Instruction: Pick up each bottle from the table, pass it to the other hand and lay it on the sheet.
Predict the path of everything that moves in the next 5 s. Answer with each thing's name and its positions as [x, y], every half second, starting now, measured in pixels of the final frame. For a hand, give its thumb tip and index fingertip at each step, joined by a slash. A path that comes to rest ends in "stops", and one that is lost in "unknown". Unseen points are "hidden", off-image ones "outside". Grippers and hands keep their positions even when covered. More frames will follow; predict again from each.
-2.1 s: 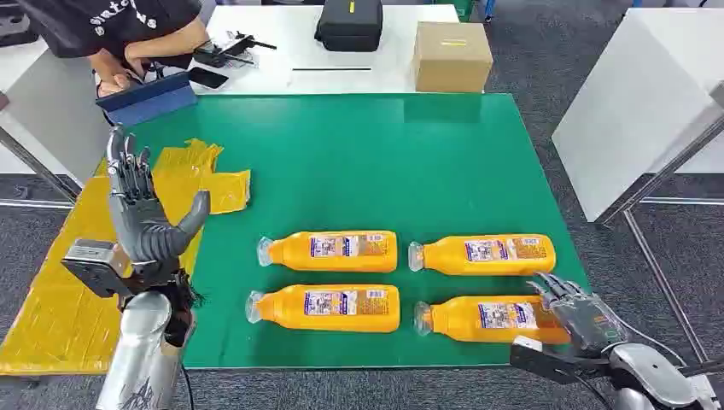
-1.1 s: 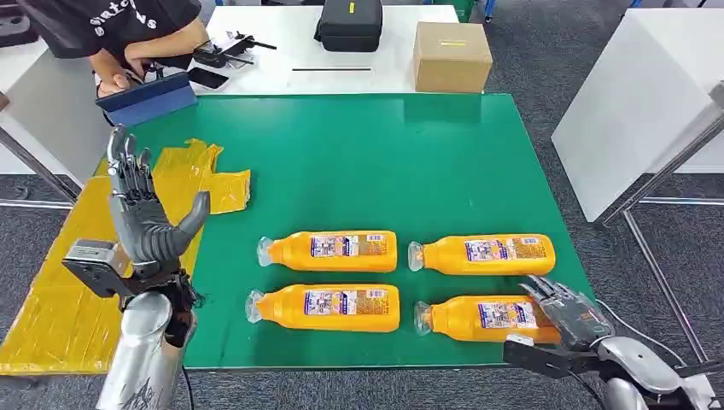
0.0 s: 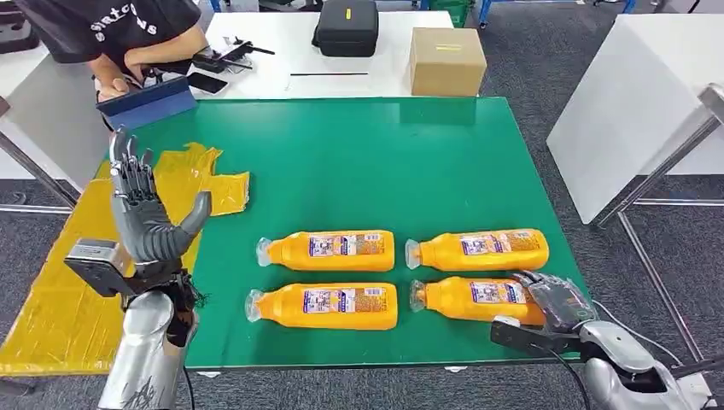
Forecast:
orange juice bottle: [485, 299] [483, 297] [471, 299] [457, 277] [461, 243] [471, 207] [422, 182] [385, 177] [361, 169] [342, 169] [317, 163]
orange juice bottle: [326, 307] [326, 307] [324, 307] [310, 307] stops
left robot hand: [205, 195]/[120, 130] [203, 194]/[116, 133] [201, 198]/[115, 135] [204, 197]/[119, 133] [216, 198]/[134, 131] [235, 200]/[157, 129] [266, 198]/[196, 121] [309, 219]/[266, 129] [336, 223]/[313, 136] [332, 208]/[311, 131] [320, 193]/[311, 121]
right robot hand: [506, 325]/[511, 274] [505, 323]/[514, 275] [496, 325]/[498, 277] [488, 311]/[487, 261] [478, 287]/[493, 240] [463, 258]/[503, 219] [414, 232]/[451, 190] [384, 225]/[417, 183] [362, 219]/[393, 172] [349, 220]/[377, 171] [335, 215]/[357, 163]

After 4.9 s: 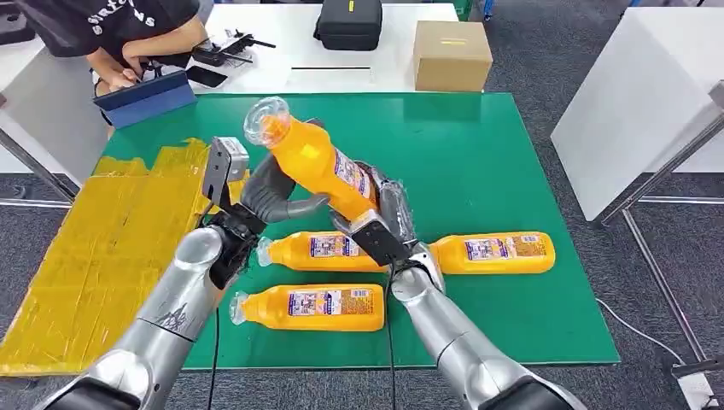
orange juice bottle: [318, 164] [311, 156] [303, 175] [302, 172] [305, 162] [309, 148] [311, 127] [295, 135] [279, 142] [264, 151] [261, 157]
left robot hand: [325, 198]/[316, 121] [300, 173]/[292, 122] [280, 156]/[271, 111] [277, 149]/[266, 107] [278, 142]/[267, 103] [290, 142]/[278, 105] [303, 144]/[292, 108] [298, 143]/[287, 109] [293, 143]/[283, 110] [287, 145]/[277, 113] [283, 152]/[272, 119]
right robot hand: [336, 216]/[359, 164] [329, 208]/[353, 156] [329, 221]/[345, 165] [329, 217]/[347, 161] [330, 210]/[351, 154] [335, 197]/[355, 142] [340, 180]/[362, 119] [330, 185]/[347, 125] [319, 191]/[333, 130] [308, 197]/[318, 137] [306, 202]/[315, 143]

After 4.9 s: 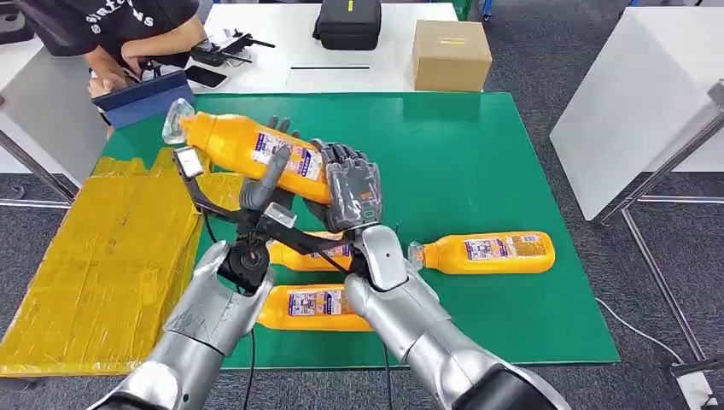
orange juice bottle: [260, 155] [262, 162] [268, 169] [268, 174] [267, 175] [262, 170] [236, 159] [186, 159] [180, 180] [189, 200] [182, 215]
left robot hand: [284, 151]/[274, 118] [280, 155]/[267, 123] [272, 154]/[257, 127] [267, 155]/[254, 132] [265, 156]/[253, 133] [260, 150]/[248, 127] [234, 137]/[214, 112] [201, 147]/[164, 122] [209, 193]/[182, 144] [212, 226]/[216, 175] [205, 242]/[219, 192]
right robot hand: [305, 200]/[315, 142] [306, 207]/[315, 150] [307, 217]/[317, 162] [305, 220]/[316, 167] [303, 222]/[315, 168] [298, 228]/[313, 159] [305, 231]/[340, 157] [346, 233]/[400, 166] [448, 250]/[526, 179] [480, 248]/[569, 182] [488, 251]/[581, 186]

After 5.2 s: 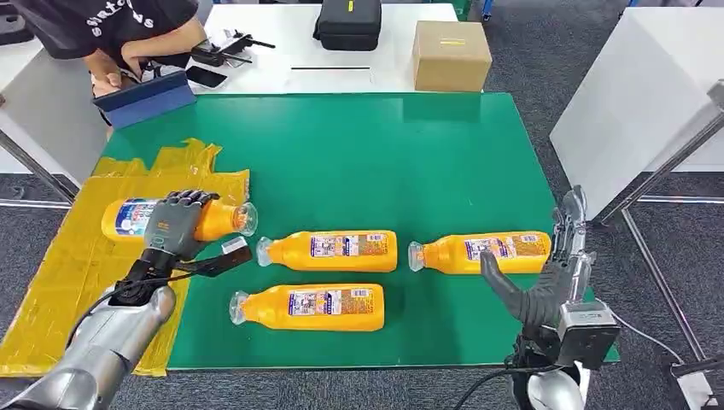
orange juice bottle: [175, 220] [174, 227] [189, 209] [205, 191] [210, 183] stops
left robot hand: [199, 243]/[213, 196] [199, 248]/[212, 203] [209, 249]/[215, 196] [218, 249]/[219, 189] [230, 227]/[214, 161] [226, 213]/[197, 140] [218, 204]/[187, 130] [217, 196]/[183, 122] stops
right robot hand: [485, 254]/[577, 188] [482, 259]/[571, 193] [481, 263]/[571, 195] [481, 266]/[571, 198] [493, 265]/[573, 199] [517, 284]/[557, 221] [532, 272]/[552, 217] [532, 238]/[551, 193] [513, 242]/[523, 199] [493, 260]/[497, 219] [484, 274]/[487, 231]

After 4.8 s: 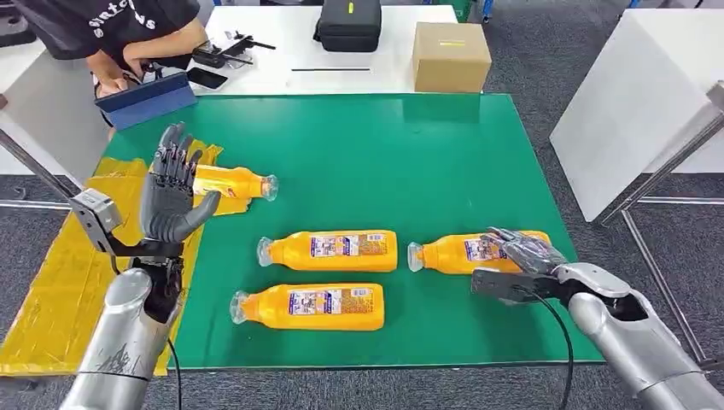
orange juice bottle: [484, 253] [485, 249] [486, 246] [487, 244] [487, 248] [487, 245] [484, 243] [481, 240] [478, 236] [457, 198] [422, 170]
left robot hand: [215, 194]/[180, 125] [215, 195]/[179, 128] [216, 196]/[179, 132] [215, 203]/[178, 142] [212, 212]/[175, 152] [209, 217]/[173, 159] [207, 220]/[171, 164] [206, 223]/[168, 167] [202, 228]/[163, 173] [201, 224]/[158, 169] [228, 213]/[186, 157]
right robot hand: [486, 275]/[489, 236] [479, 271]/[483, 225] [473, 267]/[478, 214] [470, 266]/[478, 210] [479, 267]/[494, 218] [484, 262]/[501, 213] [483, 260]/[500, 216] [481, 257]/[498, 219] [478, 253]/[496, 218] [466, 227]/[486, 188] [436, 210]/[457, 167]

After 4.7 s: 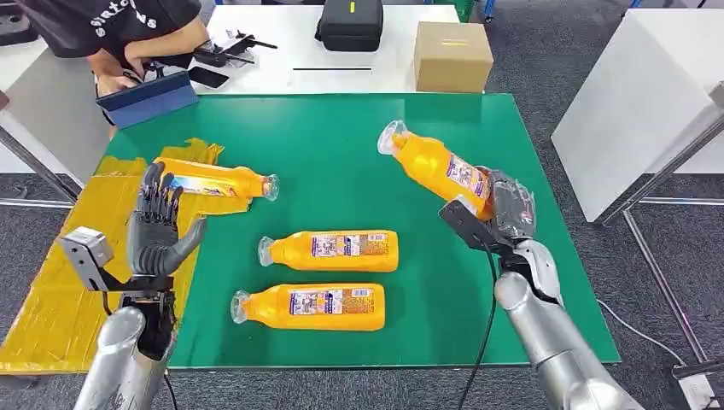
orange juice bottle: [445, 173] [407, 168] [368, 163] [330, 157] [316, 159] [302, 162] [287, 161] [278, 159] [275, 164] [273, 169] [253, 167]
left robot hand: [201, 220]/[156, 164] [245, 209]/[205, 152] [289, 198]/[254, 139] [333, 187]/[303, 127] [333, 189]/[310, 126] [329, 187]/[311, 122] [315, 178]/[295, 117] [302, 174]/[281, 117] [296, 173]/[276, 123] [291, 172]/[271, 129] [267, 161]/[246, 126]
right robot hand: [459, 211]/[480, 169] [420, 209]/[442, 166] [381, 207]/[405, 163] [342, 205]/[368, 160] [331, 209]/[354, 157] [320, 212]/[341, 159] [308, 212]/[329, 162] [301, 211]/[321, 163] [300, 216]/[318, 167] [300, 221]/[316, 171] [287, 240]/[310, 162]

